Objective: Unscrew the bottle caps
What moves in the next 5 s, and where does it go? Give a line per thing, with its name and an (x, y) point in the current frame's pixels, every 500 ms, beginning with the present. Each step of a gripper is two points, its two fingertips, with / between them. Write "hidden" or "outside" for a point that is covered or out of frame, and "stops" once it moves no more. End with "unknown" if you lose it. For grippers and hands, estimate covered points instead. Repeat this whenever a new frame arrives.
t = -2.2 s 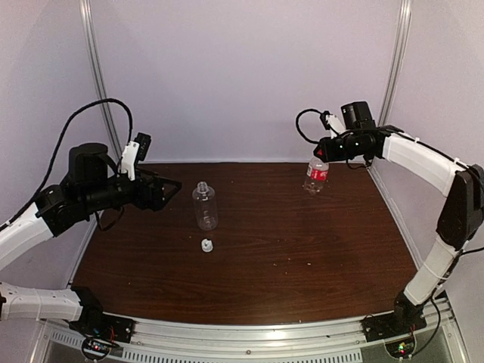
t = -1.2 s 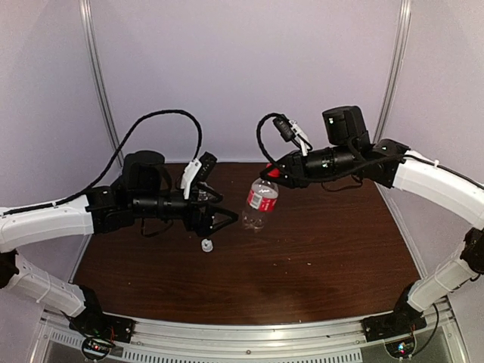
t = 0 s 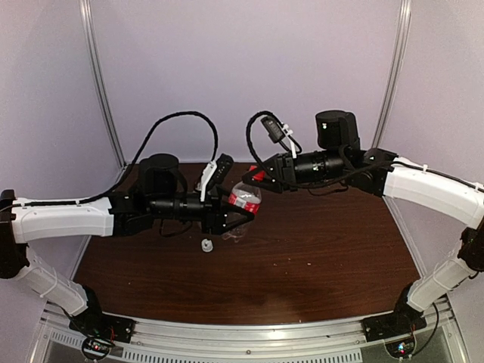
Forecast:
clear plastic bottle with red label: (243, 208) (242, 205) (244, 206) (244, 207) (241, 216) (238, 226) (239, 225) (238, 211) (237, 209) (237, 209) (237, 214)
red bottle cap: (256, 173) (253, 171) (254, 171) (255, 172) (252, 180) (249, 189) (249, 188) (247, 175) (247, 174) (247, 174) (247, 178)
robot's left gripper: (247, 205)/(253, 217) (245, 204)/(252, 215) (248, 205)/(255, 215) (248, 205)/(255, 215) (247, 212)/(252, 223) (248, 228)/(242, 242) (249, 221)/(247, 235) (243, 207)/(249, 219) stops
robot's right gripper: (243, 180)/(247, 176) (251, 169)/(261, 165) (245, 166)/(253, 164) (246, 166)/(251, 165) (245, 175)/(248, 173) (242, 192)/(237, 185) (251, 180)/(247, 165) (244, 166)/(258, 161) (239, 174)/(250, 171) (240, 170)/(246, 169) (240, 171)/(245, 169)

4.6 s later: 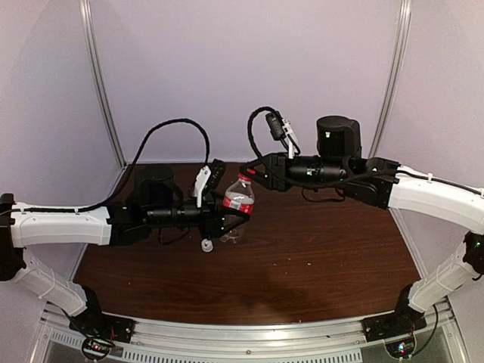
clear plastic bottle with red label: (237, 209) (237, 215) (235, 226) (236, 225) (239, 215) (237, 207) (236, 206) (235, 205) (235, 205) (233, 218) (231, 224)
red bottle cap: (247, 174) (247, 180) (245, 189) (246, 189) (247, 180) (245, 172) (244, 172) (243, 170) (242, 170) (241, 181) (240, 186)
robot's left gripper: (241, 206)/(248, 217) (243, 207)/(249, 219) (246, 224)/(242, 238) (247, 223)/(244, 238) (245, 211)/(248, 225) (240, 203)/(248, 214) (239, 203)/(247, 215) (237, 202)/(246, 213) (237, 202)/(246, 213) (240, 213)/(243, 226) (243, 223)/(239, 237)
robot's right gripper: (240, 170)/(246, 169) (241, 172)/(244, 169) (244, 188)/(241, 181) (244, 189)/(241, 173) (254, 161)/(261, 151) (240, 161)/(253, 159) (238, 165)/(245, 164) (236, 165)/(244, 165) (235, 169)/(240, 168) (237, 178)/(237, 174) (240, 188)/(234, 181)

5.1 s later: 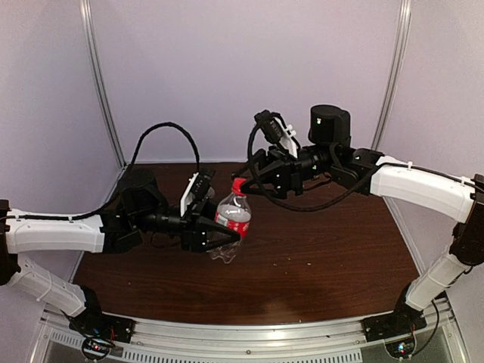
clear plastic bottle with red label: (231, 225) (233, 212) (236, 205) (238, 205) (238, 205) (237, 207) (235, 211) (234, 217) (233, 215) (231, 207) (229, 205)
red bottle cap: (240, 186) (242, 175) (244, 169) (246, 170) (246, 169) (245, 171) (244, 176) (243, 180) (242, 179) (239, 172) (237, 170)
robot's left gripper: (243, 222)/(239, 237) (242, 210)/(244, 224) (241, 202)/(247, 213) (241, 203)/(249, 213) (241, 202)/(249, 213) (240, 202)/(248, 213) (243, 214)/(245, 228) (244, 221)/(241, 235) (241, 211)/(244, 225) (235, 204)/(242, 215) (231, 203)/(240, 214)
robot's right gripper: (241, 188)/(233, 178) (251, 168)/(249, 155) (243, 150)/(257, 148) (238, 161)/(249, 160) (237, 164)/(245, 164) (236, 166)/(240, 166) (235, 179)/(233, 174) (236, 188)/(228, 178) (245, 170)/(244, 158) (235, 158)/(251, 157) (230, 167)/(240, 167)

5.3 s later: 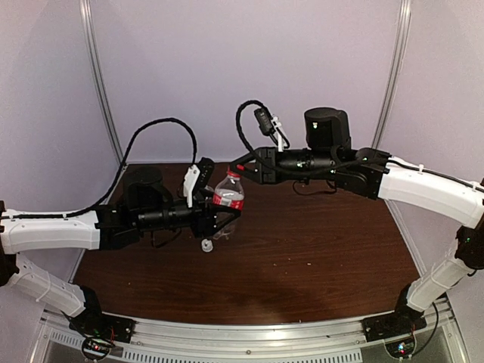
clear plastic bottle with red label: (228, 204) (226, 207) (225, 222) (227, 222) (229, 212) (231, 203) (229, 203) (228, 203) (228, 203) (228, 216) (228, 224)
red bottle cap: (235, 169) (235, 171) (234, 183) (236, 184) (237, 176) (238, 169) (237, 168) (237, 168) (237, 168) (237, 179) (237, 186)
robot's left gripper: (231, 202)/(239, 213) (231, 203)/(238, 216) (237, 221)/(234, 236) (238, 219)/(235, 235) (237, 204)/(241, 218) (234, 201)/(242, 213) (232, 200)/(240, 211) (231, 200)/(240, 212) (230, 200)/(239, 211) (237, 209)/(239, 224) (238, 222)/(236, 237)
robot's right gripper: (230, 167)/(236, 166) (230, 169)/(233, 166) (237, 184)/(232, 177) (244, 186)/(237, 171) (247, 151)/(255, 145) (228, 155)/(244, 154) (227, 168)/(236, 167) (227, 168)/(235, 166) (228, 167)/(234, 166) (232, 177)/(233, 171) (237, 190)/(232, 182)

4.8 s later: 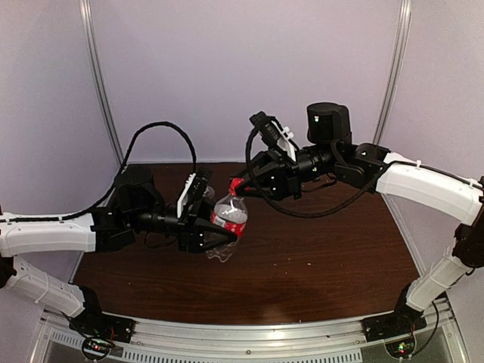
clear plastic bottle with red label: (228, 225) (229, 218) (232, 209) (232, 205) (231, 203) (231, 203) (230, 210) (230, 220) (229, 223) (230, 213) (231, 205)
red bottle cap: (237, 187) (238, 181) (241, 173) (241, 170) (240, 169) (240, 169) (240, 175) (239, 183) (239, 185) (239, 177) (240, 170)
robot's left gripper: (238, 222)/(236, 237) (238, 217)/(238, 233) (238, 205)/(243, 219) (237, 201)/(243, 214) (234, 200)/(242, 212) (234, 200)/(242, 213) (235, 203)/(241, 217) (240, 223)/(236, 239) (240, 222)/(237, 238) (239, 209)/(242, 224) (234, 202)/(242, 214)
robot's right gripper: (237, 190)/(233, 183) (241, 185)/(238, 171) (243, 153)/(253, 147) (232, 157)/(248, 156) (232, 163)/(243, 162) (233, 164)/(240, 163) (232, 168)/(236, 164) (237, 186)/(233, 177) (239, 194)/(233, 177) (245, 174)/(247, 158) (234, 161)/(249, 158)

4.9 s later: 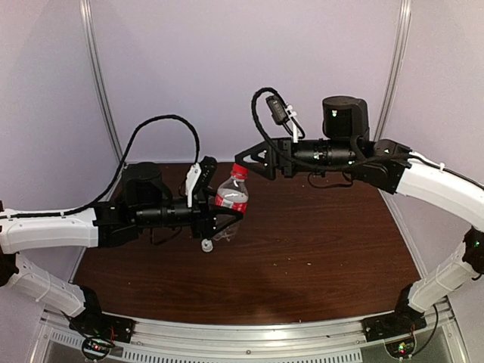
clear plastic bottle with red label: (231, 205) (230, 204) (229, 205) (230, 213) (231, 224) (231, 223) (232, 222) (233, 217) (233, 211) (233, 207) (231, 205)
red bottle cap: (240, 170) (239, 170) (239, 170) (240, 176) (241, 183) (242, 182) (242, 181) (243, 178) (243, 172) (242, 170) (241, 168)
robot's left gripper: (235, 202)/(242, 215) (233, 200)/(241, 213) (232, 201)/(240, 213) (239, 209)/(241, 225) (243, 224)/(236, 240) (244, 222)/(238, 238) (244, 220)/(239, 237) (244, 215)/(241, 231) (243, 207)/(244, 222) (239, 204)/(243, 218) (238, 202)/(242, 216)
robot's right gripper: (236, 159)/(251, 156) (231, 168)/(240, 167) (232, 169)/(238, 167) (238, 178)/(237, 172) (244, 189)/(237, 180) (246, 187)/(239, 176) (248, 191)/(240, 175) (255, 183)/(249, 163) (240, 160)/(248, 149) (231, 168)/(242, 162) (234, 166)/(238, 163)

